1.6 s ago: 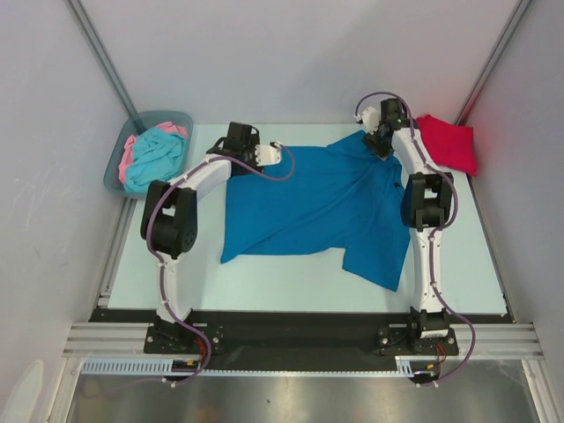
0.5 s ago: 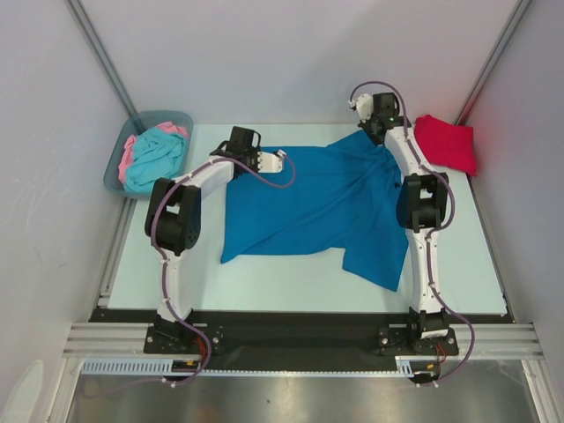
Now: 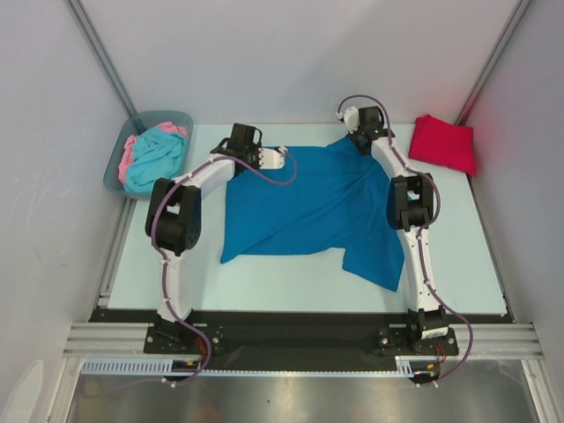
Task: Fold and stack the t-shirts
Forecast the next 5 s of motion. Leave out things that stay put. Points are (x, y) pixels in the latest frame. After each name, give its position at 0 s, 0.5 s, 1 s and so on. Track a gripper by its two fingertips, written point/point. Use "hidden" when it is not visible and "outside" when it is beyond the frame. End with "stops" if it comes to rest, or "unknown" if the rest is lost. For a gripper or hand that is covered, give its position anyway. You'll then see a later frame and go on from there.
robot's left gripper: (244, 156)/(244, 156) (244, 150)/(244, 150) (247, 151)/(247, 151) (248, 156)/(248, 156) (253, 158)/(253, 158) (257, 165)/(257, 165) (259, 163)/(259, 163) (257, 168)/(257, 168) (249, 158)/(249, 158) (236, 155)/(236, 155) (216, 153)/(216, 153)
robot's right gripper: (365, 147)/(365, 147) (369, 142)/(369, 142) (389, 135)/(389, 135) (372, 139)/(390, 124) (374, 145)/(376, 144) (395, 194)/(395, 194) (392, 187)/(392, 187) (391, 182)/(391, 182) (389, 180)/(389, 180) stops

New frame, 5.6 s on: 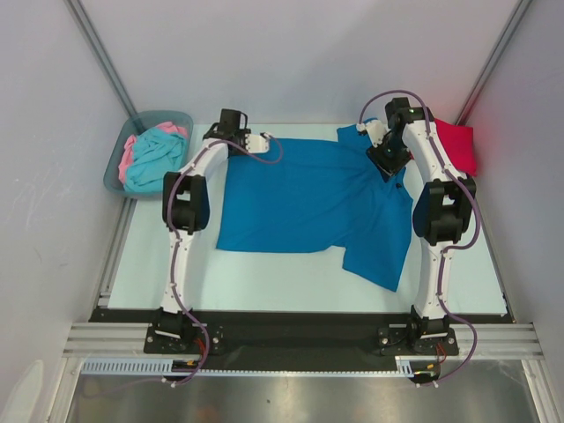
robot's left gripper: (230, 139)/(231, 150) (249, 144)/(250, 158) (236, 181)/(236, 193) (226, 212)/(225, 224) (225, 216)/(224, 231) (229, 215)/(228, 231) (230, 211)/(229, 227) (231, 211)/(229, 227) (229, 219)/(227, 236) (229, 231)/(227, 256) (225, 231)/(221, 254)
robot's right gripper: (385, 181)/(393, 174) (391, 215)/(396, 209) (386, 240)/(389, 229) (389, 263)/(390, 250) (392, 286)/(391, 272) (395, 296)/(394, 284) (395, 293)/(394, 285) (392, 284)/(392, 284) stops

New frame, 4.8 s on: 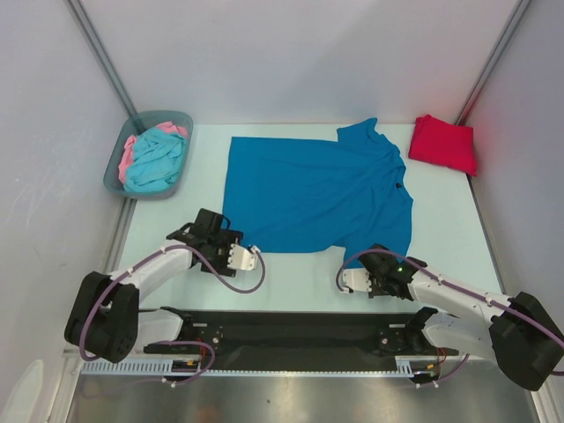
blue t-shirt: (321, 198) (321, 198) (319, 198) (319, 195) (321, 184) (322, 178) (319, 187) (317, 194) stops
robot's left gripper: (225, 239)/(220, 263) (224, 235)/(222, 246) (217, 244)/(217, 244) (212, 228)/(212, 228) (214, 223)/(214, 223) (213, 211)/(213, 211) (212, 213)/(212, 213) (209, 224)/(209, 224) (209, 228)/(209, 228) stops
robot's right gripper: (392, 280)/(392, 280) (393, 279)/(393, 279) (398, 275)/(398, 275) (409, 259)/(409, 259) (426, 199)/(426, 199) (426, 186)/(426, 186) (394, 235)/(394, 235) (387, 259)/(387, 259) (406, 276)/(406, 276) (426, 273)/(426, 273) (422, 251)/(422, 251)

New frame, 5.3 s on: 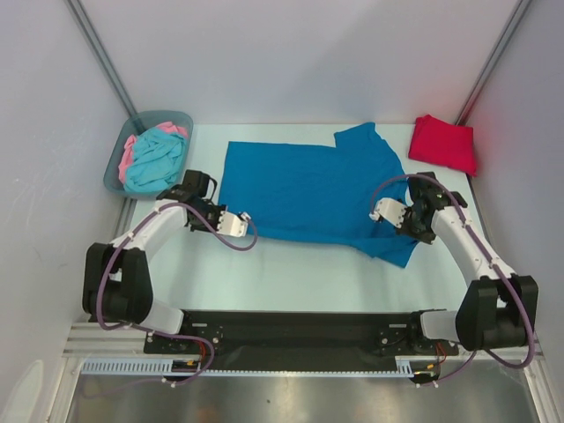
robot's left gripper: (211, 223)/(211, 223) (214, 209)/(214, 209) (217, 206)/(217, 206) (217, 202)/(217, 202) (218, 198)/(218, 198) (219, 194)/(219, 194) stops
robot's right gripper: (424, 237)/(424, 237) (422, 217)/(422, 217) (419, 203)/(419, 203) (417, 192)/(417, 192) (417, 188)/(417, 188) (417, 187)/(417, 187) (415, 186)/(415, 186) (414, 183)/(414, 183) (414, 182)/(414, 182) (411, 174)/(411, 174) (402, 168)/(402, 168)

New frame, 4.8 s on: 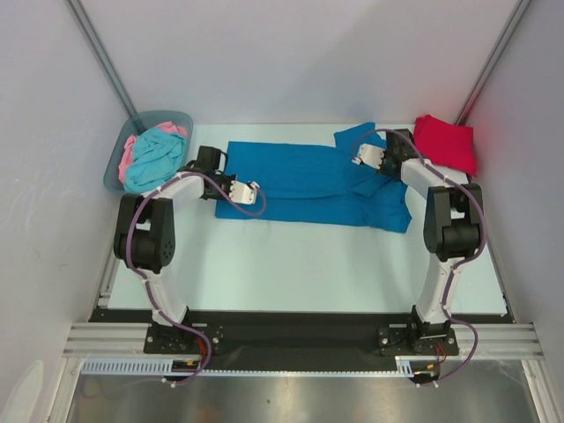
robot's left gripper: (220, 190)/(220, 190) (220, 190)/(220, 190) (220, 184)/(219, 191) (217, 169)/(214, 196) (209, 155)/(214, 182) (215, 175)/(215, 175) (224, 184)/(224, 184) (227, 187)/(227, 187) stops
robot's right gripper: (404, 168)/(404, 168) (397, 165)/(397, 165) (396, 164)/(398, 158) (398, 159)/(406, 138) (392, 155)/(397, 144) (362, 175)/(362, 175) (355, 185)/(355, 185) (363, 194)/(364, 191) (366, 192)/(368, 187) (364, 194)/(367, 186) (364, 193)/(364, 193)

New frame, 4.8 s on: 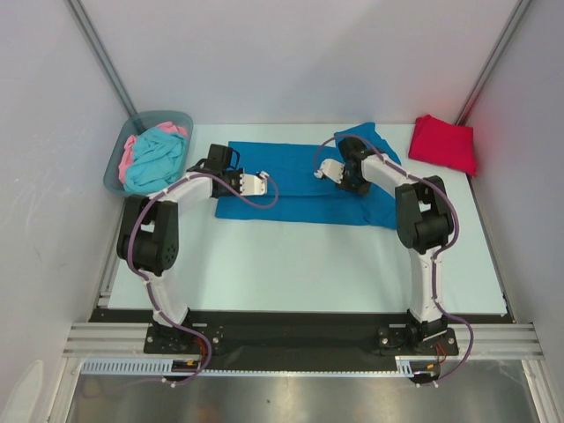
robot's left gripper: (229, 186)/(229, 186) (230, 186)/(230, 186) (232, 186)/(232, 186) (232, 185)/(232, 185) (231, 188)/(231, 191) (231, 192)/(231, 192) (232, 194)/(232, 194) (232, 207)/(232, 207) (229, 213)/(229, 213) (226, 209)/(226, 209) (225, 208)/(225, 208)
robot's right gripper: (363, 194)/(364, 191) (363, 189)/(363, 189) (360, 169)/(360, 169) (356, 176)/(361, 158) (373, 185)/(381, 171) (388, 218)/(389, 217) (392, 220)/(392, 220) (394, 222)/(394, 222) (398, 223)/(398, 223) (405, 222)/(405, 222) (406, 222)/(407, 221)

